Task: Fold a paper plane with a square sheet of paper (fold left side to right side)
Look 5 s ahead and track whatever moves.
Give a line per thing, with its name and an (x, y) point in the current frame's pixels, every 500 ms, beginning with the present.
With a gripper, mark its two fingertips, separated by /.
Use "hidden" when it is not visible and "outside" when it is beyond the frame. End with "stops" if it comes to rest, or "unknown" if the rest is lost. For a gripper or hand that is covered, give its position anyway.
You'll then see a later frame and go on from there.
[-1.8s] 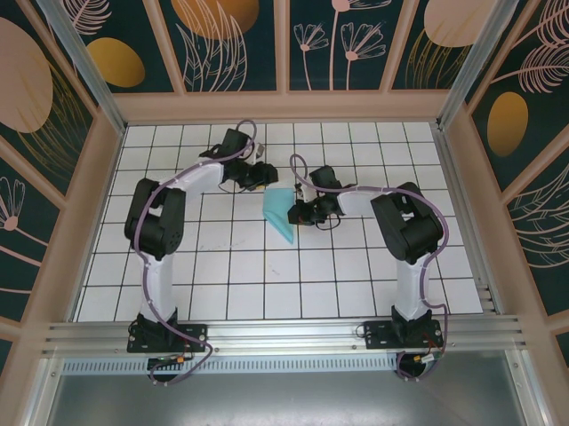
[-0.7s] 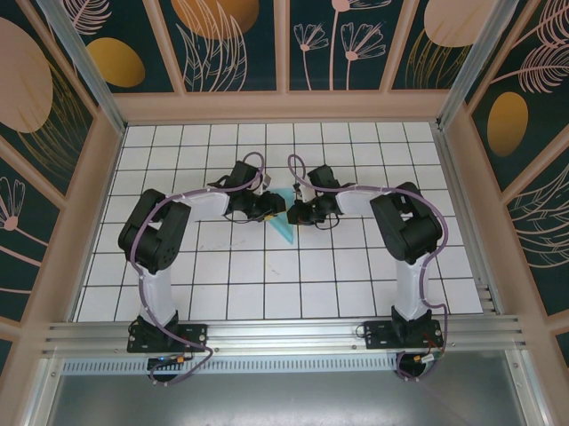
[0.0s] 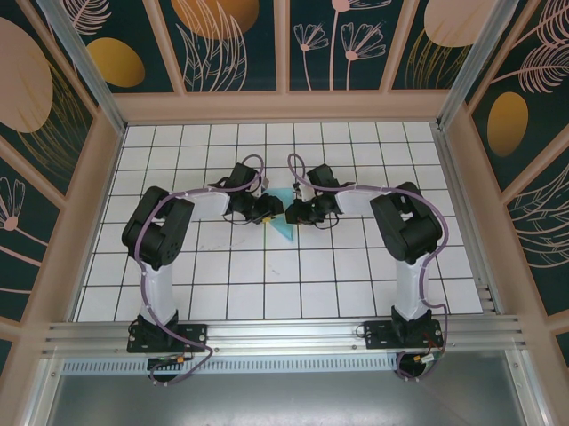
robot's right gripper: (286, 221)/(290, 221) (288, 218)/(294, 218) (278, 233)/(284, 234) (280, 236)/(286, 236) (280, 238)/(286, 238) (284, 243)/(288, 242) (285, 236)/(288, 236) (280, 233)/(283, 233) (285, 244)/(288, 244) stops

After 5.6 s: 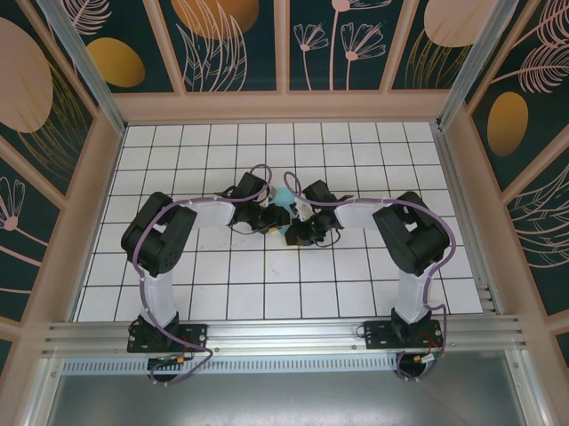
robot's left gripper: (281, 227)/(289, 223) (281, 227)/(289, 223) (280, 226)/(289, 223) (277, 222)/(286, 218) (263, 205)/(274, 200) (271, 204)/(280, 201) (285, 224)/(293, 220) (285, 225)/(294, 221) (280, 225)/(288, 221) (263, 205)/(273, 200) (256, 205)/(268, 199)
robot's right gripper: (287, 243)/(289, 243) (287, 233)/(289, 233) (288, 241)/(289, 241) (289, 241)/(290, 241) (289, 240)/(289, 240) (289, 240)/(289, 240) (289, 240)/(289, 240) (289, 240)/(289, 240) (289, 240)/(289, 240) (288, 240)/(289, 240) (288, 220)/(296, 220)

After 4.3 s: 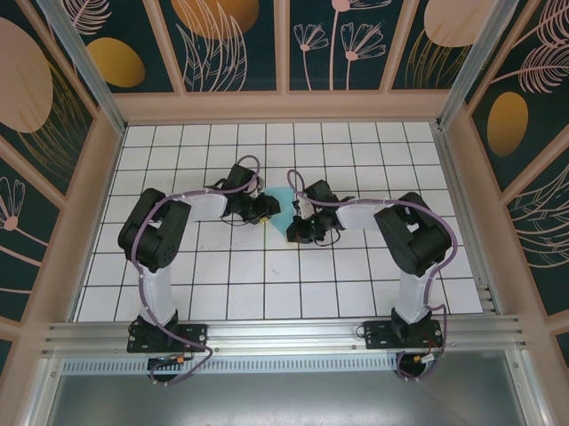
robot's left gripper: (270, 216)/(278, 212) (257, 200)/(270, 194) (257, 211)/(269, 204) (265, 212)/(271, 207) (272, 210)/(275, 208) (272, 210)/(275, 208) (272, 209)/(276, 207) (259, 207)/(270, 200) (250, 194)/(265, 184) (251, 212)/(261, 205) (269, 219)/(277, 213)
robot's right gripper: (289, 240)/(289, 240) (289, 237)/(291, 237) (292, 214)/(301, 212) (287, 220)/(299, 216) (278, 226)/(292, 219) (281, 231)/(293, 224) (285, 230)/(292, 226) (283, 225)/(284, 224) (284, 228)/(285, 227) (286, 232)/(287, 232) (287, 232)/(289, 232)

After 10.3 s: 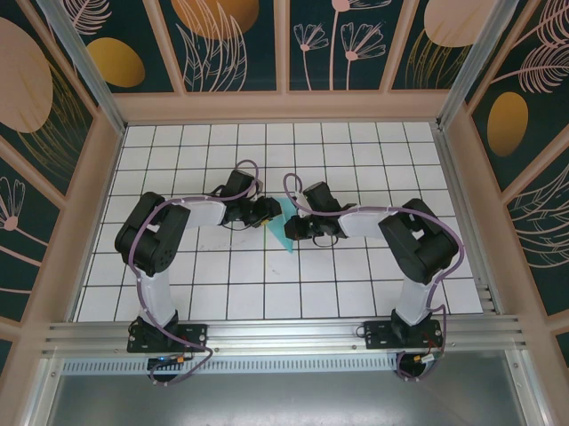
robot's right gripper: (286, 232)/(287, 232) (284, 233)/(288, 232) (283, 231)/(288, 231) (286, 231)/(286, 231) (285, 231)/(286, 231) (284, 230)/(286, 230) (286, 225)/(292, 225) (291, 201)/(296, 203) (286, 208)/(291, 211) (287, 212)/(288, 213) (291, 215)/(292, 215)

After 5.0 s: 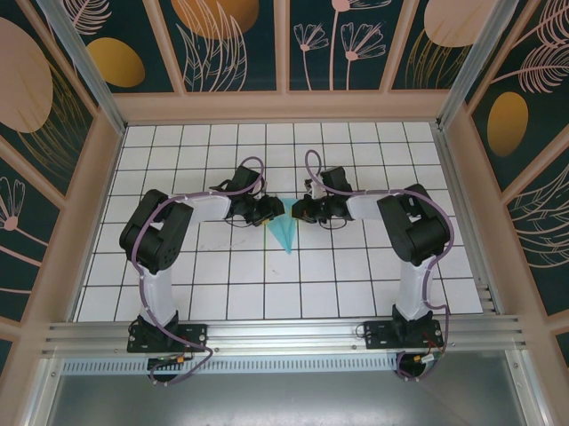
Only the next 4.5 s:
robot's left gripper: (272, 219)/(282, 214) (272, 219)/(282, 214) (271, 219)/(282, 213) (270, 217)/(283, 211) (281, 208)/(288, 204) (282, 214)/(289, 210) stops
robot's right gripper: (290, 214)/(292, 215) (294, 216)/(295, 217) (294, 218)/(296, 218) (294, 218)/(296, 219) (294, 218)/(296, 219) (294, 218)/(296, 219) (293, 217)/(296, 218) (295, 217)/(301, 218) (279, 233)/(284, 234) (281, 237)/(286, 238)

